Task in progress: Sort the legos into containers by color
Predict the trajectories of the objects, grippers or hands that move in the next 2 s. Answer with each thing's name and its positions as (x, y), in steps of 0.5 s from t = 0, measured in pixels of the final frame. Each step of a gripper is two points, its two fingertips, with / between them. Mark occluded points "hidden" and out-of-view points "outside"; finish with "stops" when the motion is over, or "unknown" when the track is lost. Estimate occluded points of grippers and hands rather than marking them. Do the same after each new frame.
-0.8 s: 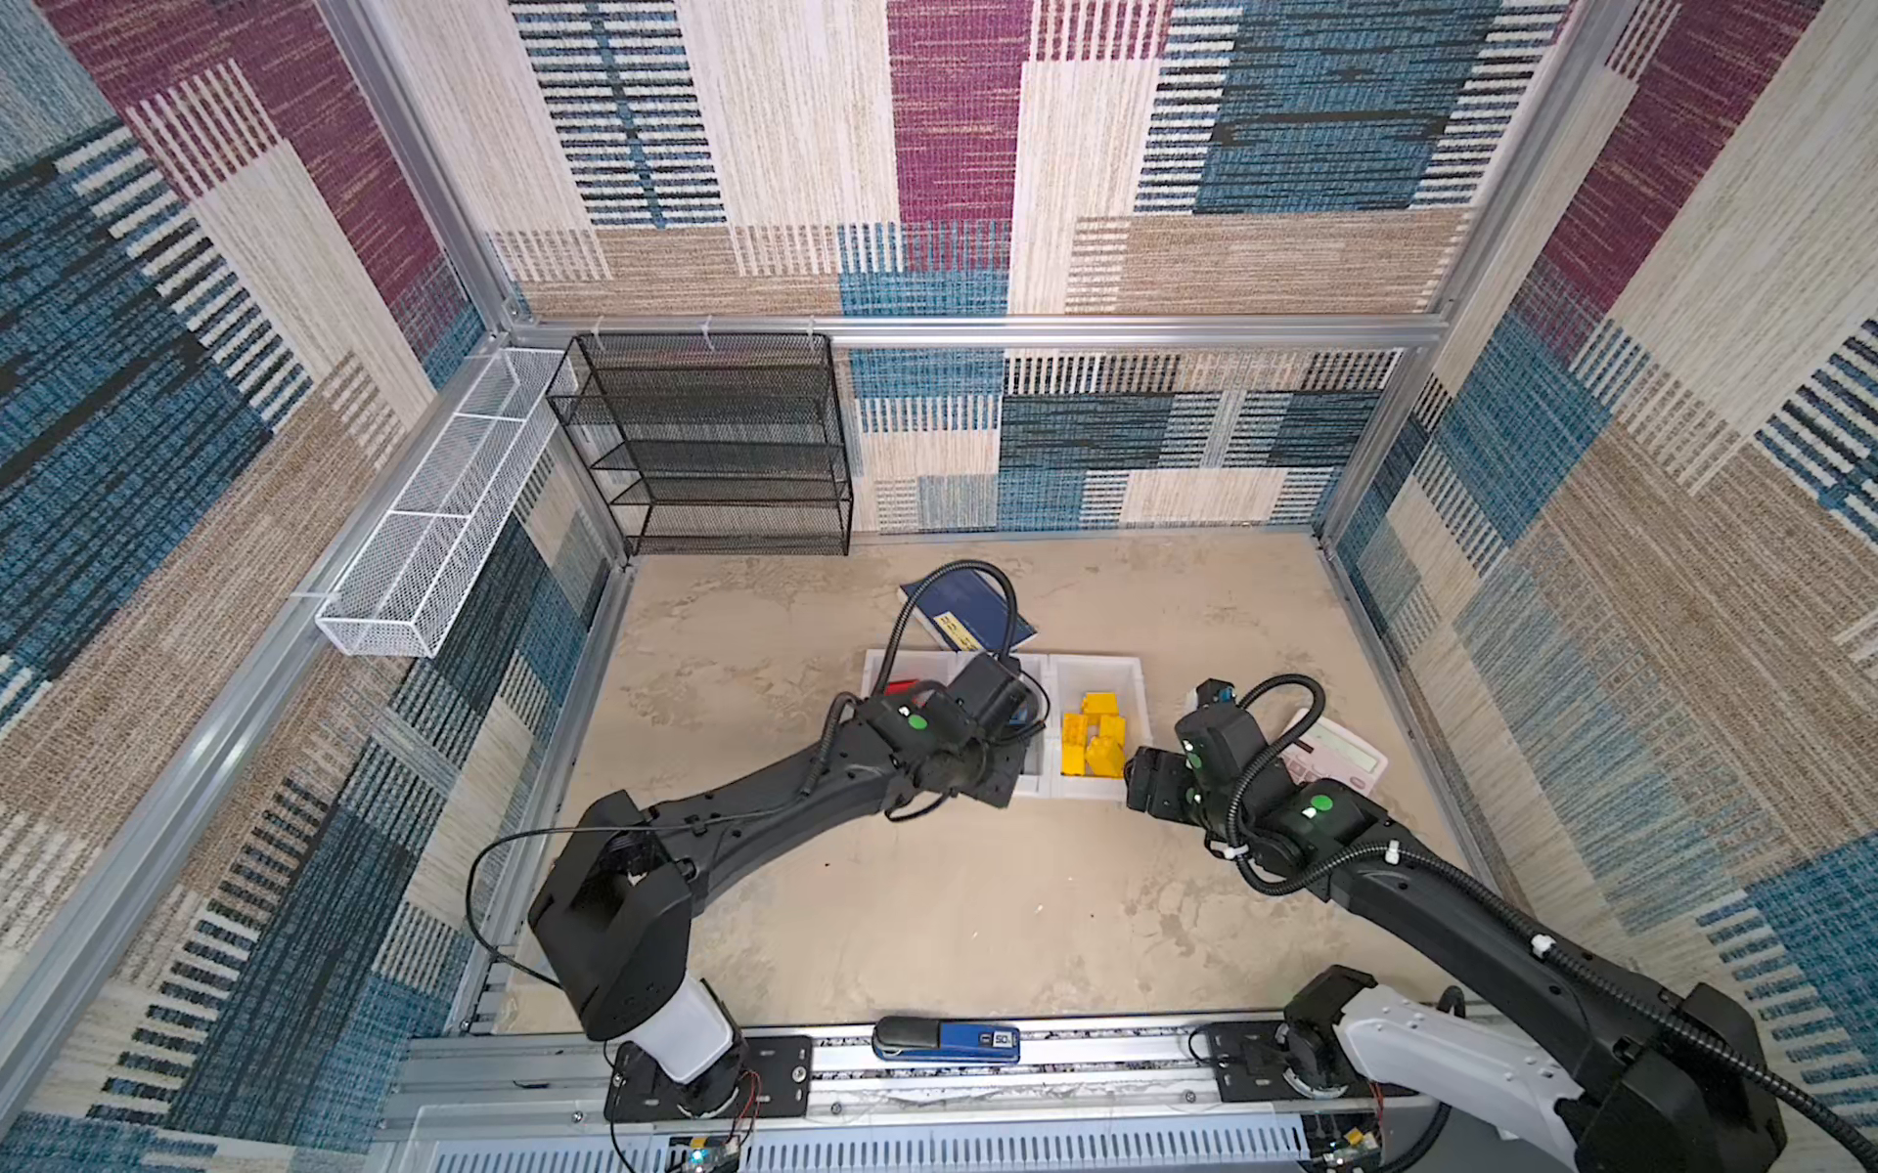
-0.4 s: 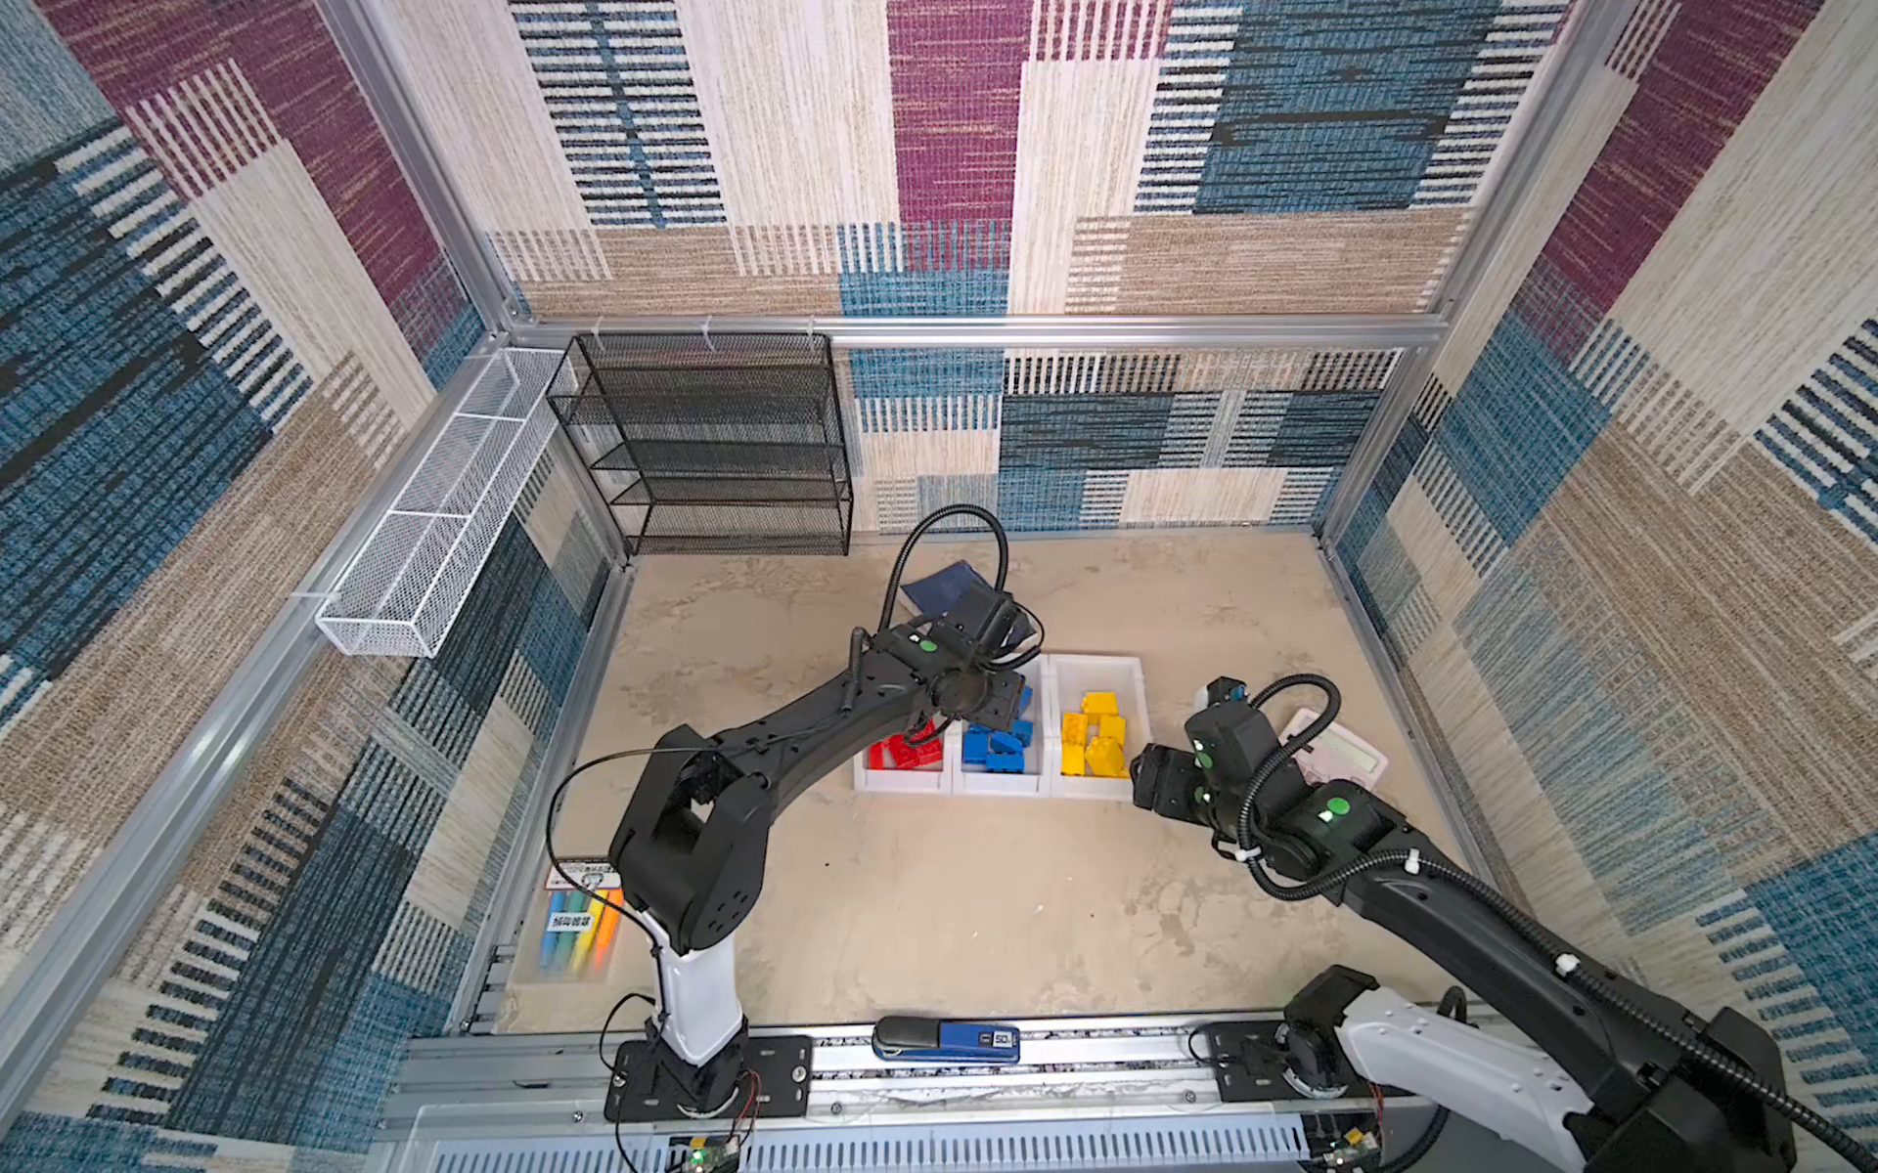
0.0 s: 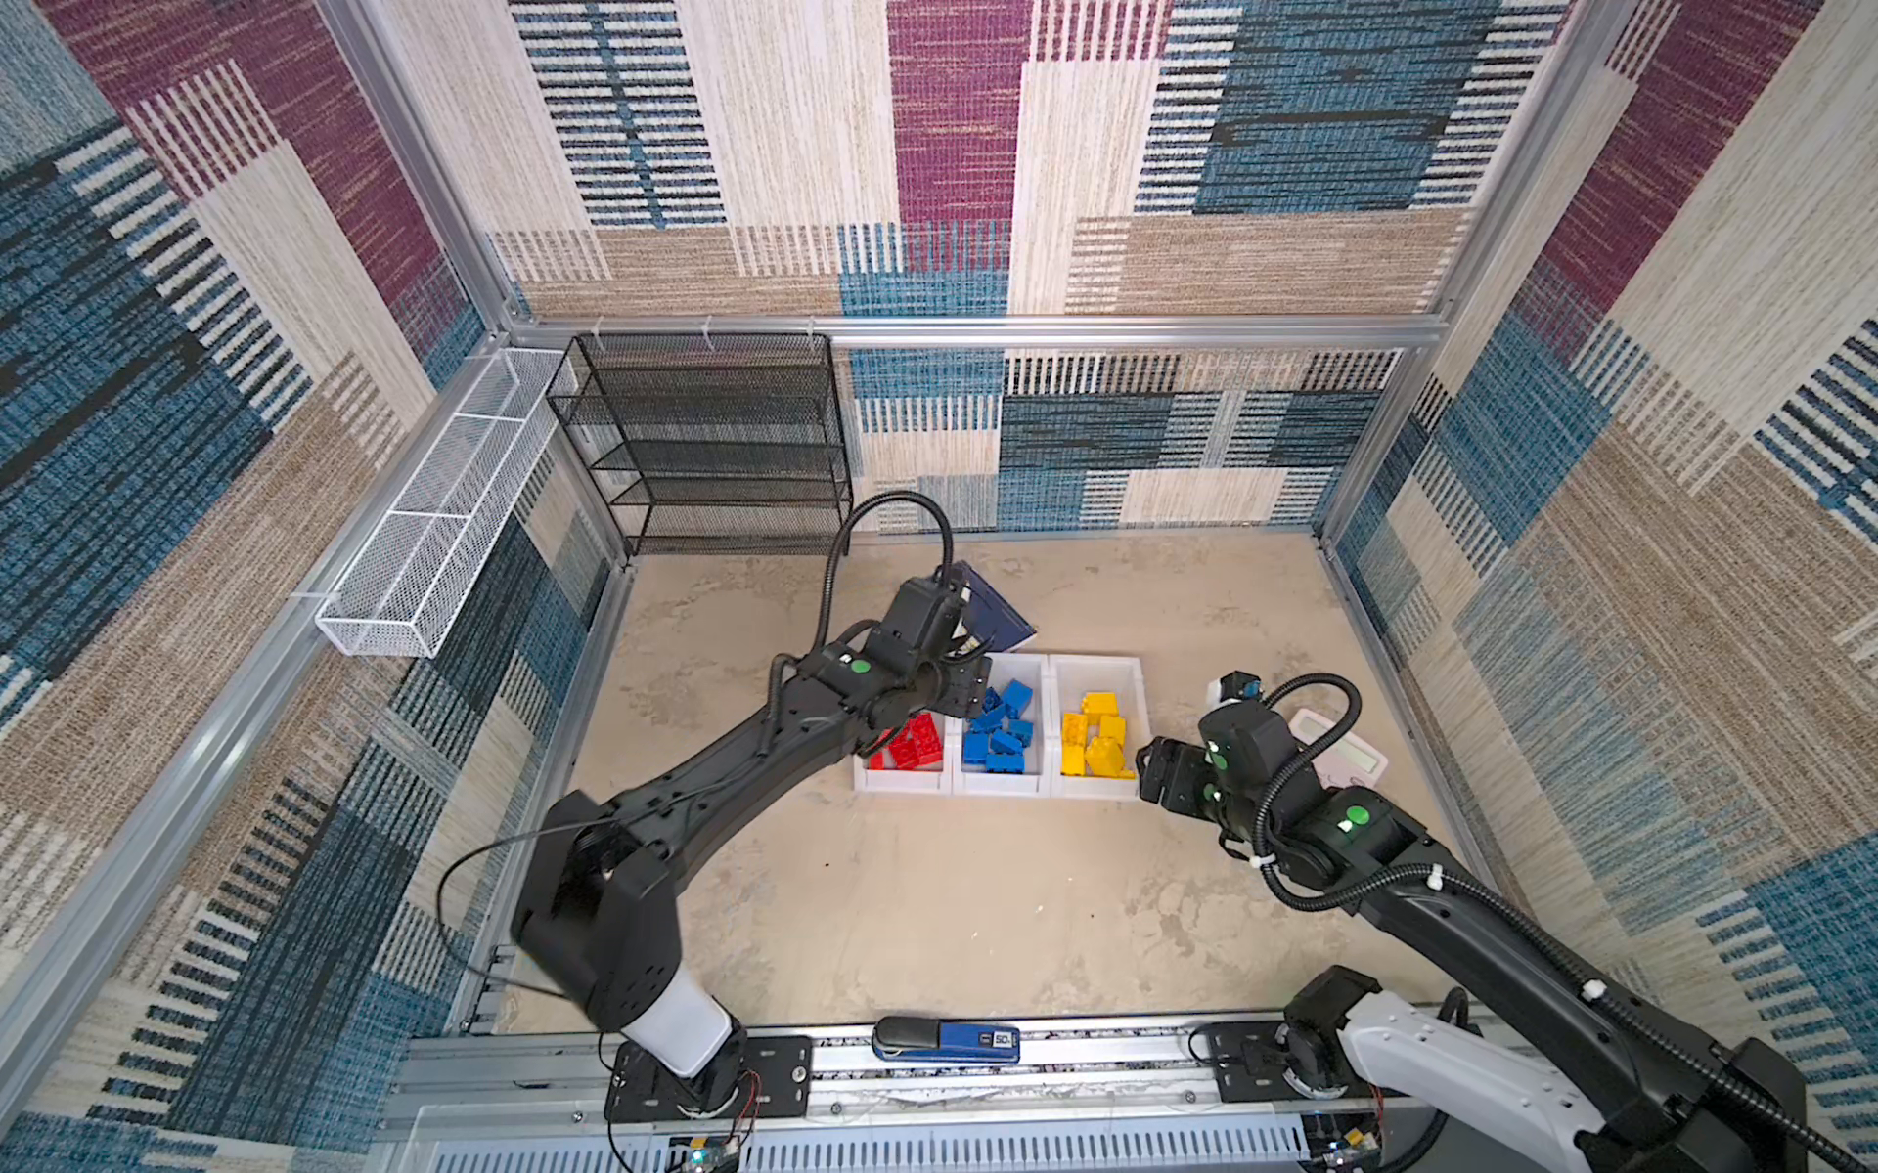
robot's left gripper: (923, 660)/(981, 675) (704, 720)/(786, 717) (682, 727)/(755, 717) (697, 711)/(769, 704) (697, 708)/(769, 701)
robot's right gripper: (1138, 756)/(1201, 772) (1207, 698)/(1286, 715) (1227, 686)/(1301, 697) stops

